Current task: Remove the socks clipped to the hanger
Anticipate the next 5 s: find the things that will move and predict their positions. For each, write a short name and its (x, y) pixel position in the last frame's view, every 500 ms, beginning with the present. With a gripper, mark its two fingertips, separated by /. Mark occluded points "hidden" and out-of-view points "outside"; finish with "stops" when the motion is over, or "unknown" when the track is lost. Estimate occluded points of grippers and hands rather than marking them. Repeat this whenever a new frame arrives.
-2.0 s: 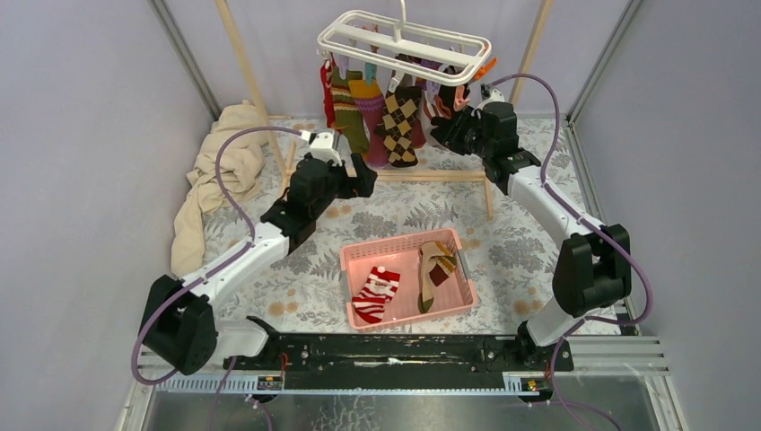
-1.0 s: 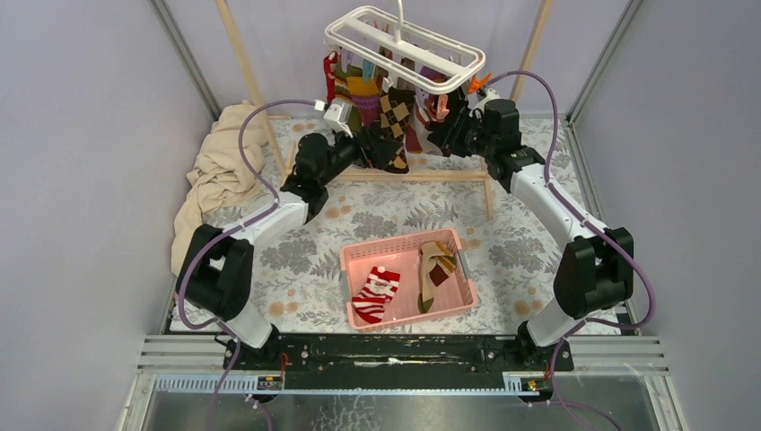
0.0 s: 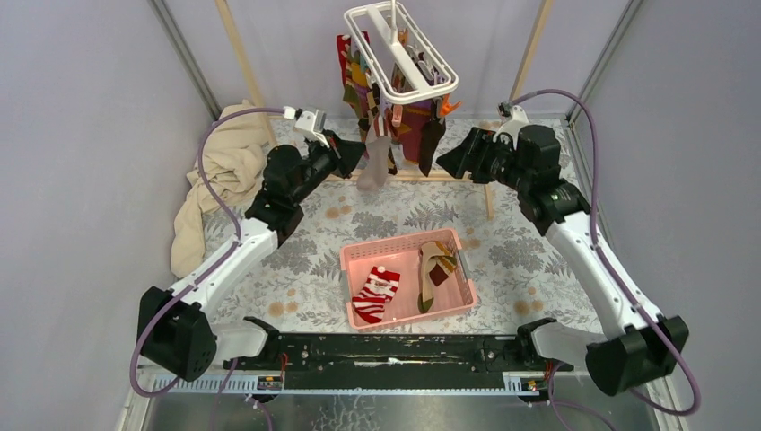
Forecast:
white clip hanger: (401, 51) (401, 51) (401, 51) (402, 51) (403, 50) (400, 45) (386, 44) (381, 43) (388, 42) stops
purple sock with orange cuff: (366, 107) (370, 102) (368, 104) (367, 107) (363, 112) (363, 115) (364, 134) (376, 134) (371, 134) (368, 133) (358, 123)
brown argyle sock: (372, 121) (367, 112) (368, 115) (369, 118) (372, 124) (381, 122) (392, 125) (399, 119) (401, 121) (398, 122) (389, 121)
green striped sock: (354, 90) (363, 92) (360, 91) (358, 91) (353, 95) (348, 99) (335, 127) (347, 135) (343, 136) (340, 131) (332, 114)
red sock: (345, 64) (360, 58) (355, 61) (349, 65) (340, 72) (331, 79) (307, 115) (315, 118) (314, 123) (313, 112) (307, 90)
grey sock with striped cuff: (377, 156) (377, 148) (380, 149) (383, 150) (389, 150) (402, 143) (426, 126) (430, 117) (435, 116) (430, 121) (415, 138)
dark brown sock: (429, 143) (430, 150) (433, 146) (435, 143) (434, 141) (441, 122) (424, 98) (418, 86) (423, 81) (432, 94) (436, 111)
robot's left gripper: (367, 144)/(369, 145) (371, 155)/(375, 156) (339, 158)/(370, 161) (327, 165)/(360, 165) (319, 169)/(352, 168) (316, 173)/(350, 173) (315, 172)/(349, 172) (311, 170)/(346, 170) (307, 169)/(343, 168) (302, 150)/(339, 149) (332, 133)/(363, 137)
robot's right gripper: (437, 160)/(458, 162) (437, 137)/(459, 130) (411, 104)/(431, 96) (413, 100)/(435, 96) (393, 107)/(415, 114) (405, 85)/(420, 92) (467, 59)/(475, 67) (470, 39)/(478, 47) (476, 49)/(493, 59) (482, 119)/(502, 126) (474, 156)/(493, 160)

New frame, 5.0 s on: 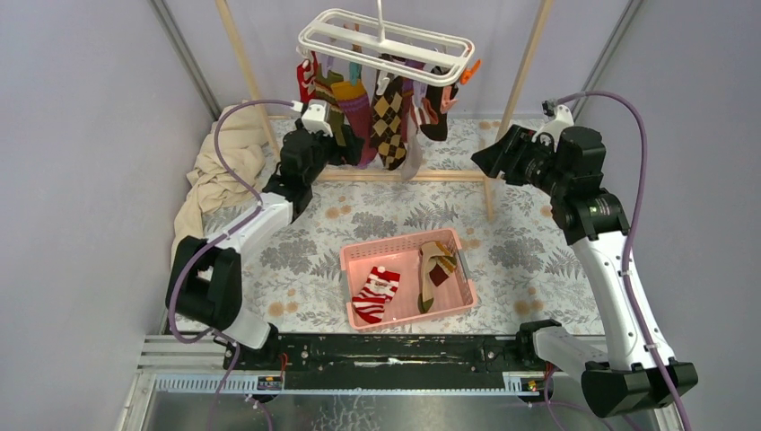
purple sock with orange cuff: (358, 123) (359, 123) (358, 125) (353, 128) (355, 139) (358, 148) stops
brown argyle sock: (389, 121) (381, 122) (378, 126) (380, 132) (385, 134) (391, 140) (395, 121) (391, 132) (400, 123) stops
red sock: (307, 90) (318, 81) (319, 79) (310, 86) (307, 96) (308, 104) (309, 104) (306, 104) (309, 111) (313, 120) (312, 119)
grey sock with striped cuff: (415, 138) (403, 145) (399, 147) (403, 144) (416, 134) (422, 130) (423, 130) (426, 134) (434, 122) (440, 117) (437, 116)
dark brown sock: (436, 111) (437, 124) (436, 128) (431, 126) (437, 114) (433, 108) (434, 104) (435, 103) (430, 95) (426, 90) (424, 87)
robot's left gripper: (332, 133)/(363, 137) (345, 116)/(372, 121) (361, 117)/(362, 117) (361, 119)/(362, 119) (362, 143)/(363, 143) (361, 146)/(361, 146) (360, 142)/(361, 142) (355, 146)/(357, 146) (355, 149)/(356, 149) stops
robot's right gripper: (474, 155)/(493, 160) (469, 164)/(486, 168) (467, 165)/(484, 168) (466, 167)/(483, 170) (468, 172)/(485, 174) (463, 158)/(475, 158) (409, 134)/(419, 133) (394, 129)/(406, 128) (378, 107)/(389, 107) (363, 95)/(377, 95) (392, 123)/(407, 122)

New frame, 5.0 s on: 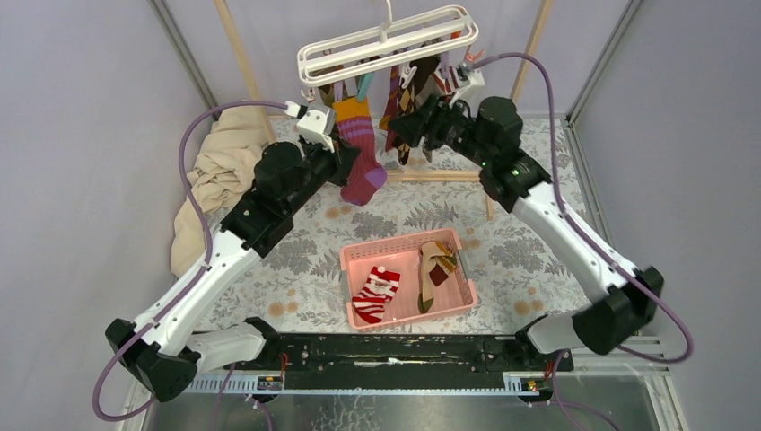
purple sock with orange cuff: (359, 151) (366, 152) (368, 149) (370, 146) (366, 141) (362, 144) (364, 151) (370, 162) (376, 173) (379, 179) (365, 163)
brown argyle sock: (405, 121) (403, 126) (404, 125) (404, 124) (399, 123) (396, 127) (396, 124) (403, 132) (404, 130) (411, 138) (404, 136)
green striped sock: (334, 124) (336, 126) (340, 126) (344, 126) (341, 130) (339, 125) (338, 126) (341, 137) (345, 146) (348, 149) (342, 148)
red sock: (312, 119) (316, 117) (316, 114) (316, 112) (312, 106) (309, 105) (309, 110) (311, 128) (315, 138) (321, 146) (312, 136)
grey sock with striped cuff: (438, 116) (435, 116) (434, 120) (432, 124) (429, 131) (427, 132) (427, 126) (436, 128) (439, 124) (442, 128) (438, 131)
dark brown sock: (424, 87) (424, 87) (428, 90) (432, 93) (436, 101) (439, 102) (434, 100) (427, 101) (427, 98) (430, 100) (427, 104)
wooden hanging rack: (386, 95) (386, 95) (386, 95) (386, 95) (386, 95) (386, 95) (386, 98) (390, 105) (391, 108) stops
robot's left gripper: (360, 150)/(362, 150) (365, 151)/(366, 152) (367, 149)/(368, 149) (366, 145)/(367, 145) (363, 141)/(363, 141) (359, 142)/(360, 142) (361, 153)/(362, 153) (367, 166)/(367, 166) (375, 182)/(376, 182) (377, 189)/(377, 189) (362, 163)/(363, 163)
robot's right gripper: (389, 122)/(404, 121) (443, 151)/(462, 151) (456, 176)/(473, 178) (441, 156)/(458, 159) (435, 162)/(452, 165) (434, 163)/(451, 165) (433, 165)/(450, 168) (435, 179)/(452, 181) (436, 181)/(454, 182) (436, 180)/(454, 181) (444, 173)/(467, 174)

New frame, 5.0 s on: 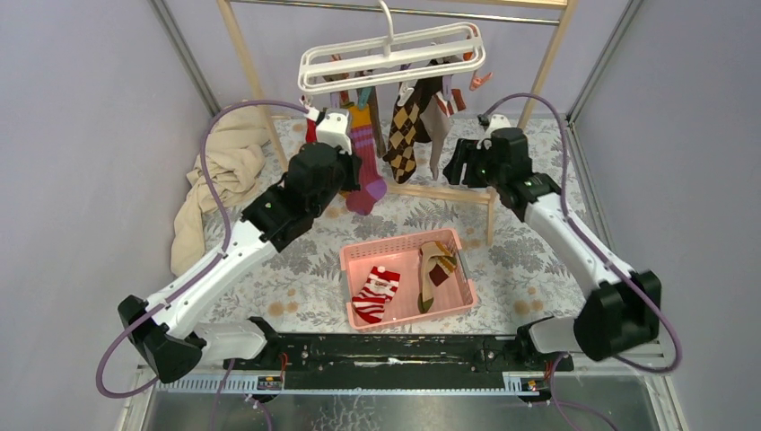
white clip hanger: (391, 57) (390, 62) (384, 63) (354, 60) (356, 57) (364, 57) stops
purple sock with orange cuff: (364, 162) (365, 161) (356, 160) (351, 163) (360, 170) (381, 176) (375, 177) (370, 178) stops
brown argyle sock: (403, 136) (394, 141) (381, 133) (370, 134) (381, 132) (390, 124) (392, 131) stops
green striped sock: (341, 148) (339, 127) (332, 123) (313, 137) (319, 154) (333, 148) (333, 154) (334, 160) stops
red sock: (312, 136) (310, 114) (310, 105) (276, 114) (284, 139) (297, 146) (299, 152) (302, 158) (304, 160) stops
grey sock with striped cuff: (438, 131) (421, 149) (395, 152) (390, 143) (412, 116) (416, 107) (420, 116) (425, 124) stops
dark brown sock: (427, 105) (443, 124) (437, 140) (411, 118) (399, 97) (401, 91) (406, 96) (410, 100) (411, 101) (410, 99) (406, 97)
robot's left gripper: (361, 161)/(362, 161) (358, 152)/(361, 153) (353, 152)/(355, 153) (348, 160)/(350, 160) (360, 167)/(362, 167) (386, 176)/(388, 176) (373, 172)/(375, 173) stops
robot's right gripper: (444, 172)/(466, 172) (427, 154)/(439, 149) (390, 135)/(398, 129) (379, 125)/(391, 124) (406, 142)/(422, 140) (395, 112)/(412, 108) (377, 99)/(389, 97) (361, 101)/(372, 99) (359, 97)/(367, 95) (356, 104)/(360, 102) (356, 103)/(355, 102)

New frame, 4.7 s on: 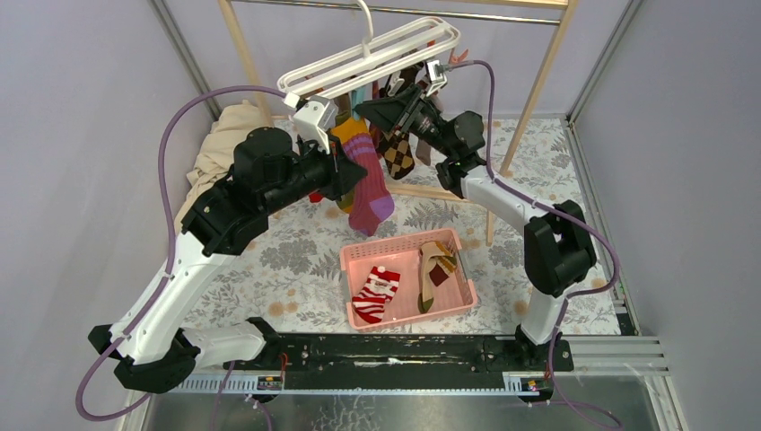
purple sock with orange cuff: (366, 177) (366, 176) (367, 182) (369, 188) (371, 200) (379, 235) (388, 255) (396, 274) (402, 287) stops
brown argyle sock: (396, 135) (388, 133) (390, 129) (395, 125) (398, 122) (397, 126) (385, 131) (373, 136) (364, 140) (363, 142) (370, 143)
green striped sock: (337, 163) (337, 159) (338, 153) (338, 145) (337, 139) (334, 139) (329, 134) (323, 128) (322, 122) (323, 122) (322, 128)
red sock: (306, 161) (310, 163) (311, 158) (313, 151) (313, 146) (309, 149) (305, 131) (301, 113) (299, 100) (298, 99) (294, 108)
grey sock with striped cuff: (427, 123) (424, 120) (423, 115) (422, 109) (420, 107) (417, 116) (407, 132) (397, 148) (387, 158) (386, 157) (396, 154)
dark brown sock: (409, 98) (404, 97) (399, 91) (394, 85) (392, 82) (402, 91) (408, 108) (414, 125) (421, 137) (422, 139) (422, 132)
robot's left gripper: (367, 172)/(369, 173) (367, 172)/(369, 173) (367, 173)/(369, 174) (367, 173)/(370, 175) (373, 197)/(375, 198) (383, 231)/(385, 232) (394, 261)/(409, 267) (355, 216)/(386, 219) (280, 211)/(310, 199) (265, 205)/(285, 196) (271, 210)/(289, 204)
robot's right gripper: (355, 105)/(356, 103) (355, 99)/(353, 98) (358, 94)/(356, 93) (356, 95)/(356, 94) (364, 116)/(371, 117) (398, 172)/(413, 172) (411, 190)/(429, 190) (420, 203)/(441, 201) (420, 211)/(440, 209) (423, 220)/(441, 217) (427, 224)/(443, 220)

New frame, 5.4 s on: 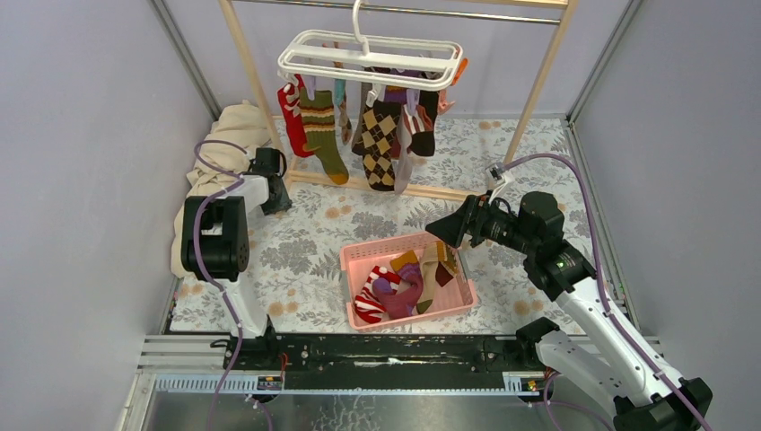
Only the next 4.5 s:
brown argyle sock: (379, 144) (387, 139) (398, 148) (400, 137) (395, 144) (389, 146) (389, 145) (390, 140) (388, 137) (382, 138)
green striped sock: (322, 136) (326, 149) (338, 170) (347, 165) (334, 165) (329, 156) (324, 151) (329, 153) (330, 151) (326, 143)
red sock: (293, 119) (296, 141) (310, 176) (318, 170) (304, 161) (300, 150) (296, 140) (298, 138) (296, 135) (291, 130)
grey sock with striped cuff: (408, 149) (419, 135) (430, 137) (432, 125) (424, 137) (423, 140) (422, 143) (421, 140) (419, 139) (414, 141)
dark brown sock: (426, 124) (409, 112) (415, 111) (411, 102) (416, 108) (423, 117) (428, 120) (428, 110) (428, 110) (427, 123)
robot's left gripper: (275, 211)/(283, 208) (275, 223)/(283, 220) (272, 231)/(287, 225) (264, 222)/(289, 209) (272, 209)/(299, 195) (282, 206)/(308, 194) (287, 202)/(313, 191) (290, 216)/(316, 205) (287, 221)/(316, 207) (282, 221)/(311, 206)
robot's right gripper: (427, 226)/(444, 221) (428, 228)/(444, 224) (428, 234)/(443, 230) (427, 234)/(442, 229) (414, 218)/(429, 213) (366, 197)/(381, 188) (312, 177)/(329, 169) (290, 148)/(312, 140) (280, 143)/(306, 135) (294, 142)/(310, 137)

